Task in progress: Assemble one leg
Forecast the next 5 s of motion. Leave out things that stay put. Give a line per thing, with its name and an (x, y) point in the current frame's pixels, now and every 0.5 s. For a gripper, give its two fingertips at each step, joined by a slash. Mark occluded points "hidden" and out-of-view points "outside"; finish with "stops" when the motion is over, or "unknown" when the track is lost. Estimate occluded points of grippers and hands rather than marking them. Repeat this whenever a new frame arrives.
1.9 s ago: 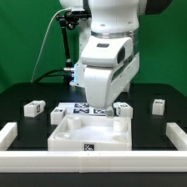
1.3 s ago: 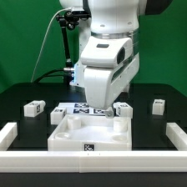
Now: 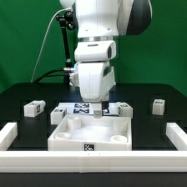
white square tabletop: (92, 134) (92, 134) (92, 134) (91, 133) (89, 132) (97, 133) (101, 133) (121, 134) (140, 138) (141, 140) (141, 140)
gripper: (99, 117)/(104, 110) (100, 122)/(105, 114) (97, 129)/(102, 120) (99, 125)/(100, 123) (99, 124)/(99, 124) (101, 125)/(101, 124) (103, 125)/(103, 125) (115, 125)/(114, 125) (131, 129)/(131, 128) (132, 131)/(132, 130) (134, 135)/(131, 126)

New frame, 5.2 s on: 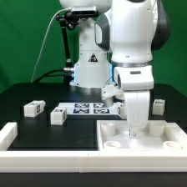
gripper: (134, 136)/(130, 125) (134, 128)/(131, 118) (129, 109)/(128, 101) (118, 108)/(132, 101) (130, 105)/(153, 101) (137, 103)/(162, 102) (142, 100)/(166, 100) (143, 100)/(166, 100) (146, 100)/(170, 100) (146, 104)/(169, 104) (146, 106)/(169, 107)

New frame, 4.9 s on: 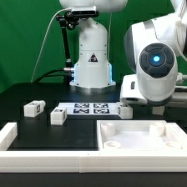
white table leg with tags: (159, 107) (157, 107) (156, 104) (155, 100) (156, 92) (155, 87) (151, 85) (162, 93) (169, 94) (174, 102) (177, 116)
gripper: (146, 106)/(169, 106) (150, 106)/(165, 107) (153, 106)/(163, 107) (150, 97)/(160, 97) (153, 89)/(164, 89) (146, 90)/(157, 89) (145, 83)/(157, 82) (152, 91)/(164, 89) (160, 91)/(172, 89) (164, 99)/(177, 97) (170, 112)/(184, 110)

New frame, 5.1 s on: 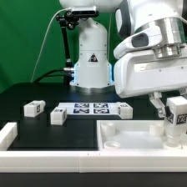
white table leg with tags: (177, 119) (175, 124) (174, 127) (173, 126) (171, 126) (171, 126) (171, 126) (172, 126) stops
gripper: (169, 116)/(182, 113) (167, 120)/(181, 117) (167, 123)/(181, 121) (164, 123)/(182, 121) (158, 124)/outside (157, 116)/outside (160, 118)/outside (153, 123)/(185, 115) (157, 123)/(179, 118) (166, 122)/(182, 120) (165, 122)/(180, 122)

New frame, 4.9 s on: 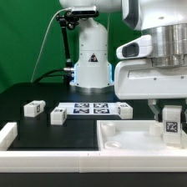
gripper: (165, 122)/(181, 122) (165, 121)/(177, 124) (161, 120)/(183, 125) (155, 121)/outside (155, 122)/outside (161, 123)/(182, 121) (165, 124)/(181, 123) (163, 123)/(177, 125) (165, 122)/(174, 125) (162, 122)/(179, 126) (155, 123)/outside

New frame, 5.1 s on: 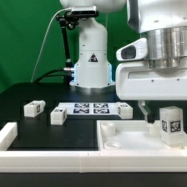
gripper: (155, 123)/outside (156, 124)/outside (162, 125)/(178, 123) (163, 126)/(179, 125) (165, 126)/(178, 127) (168, 125)/(176, 128) (165, 124)/(181, 130) (160, 121)/outside (158, 120)/outside (165, 121)/(185, 120) (166, 121)/(182, 121)

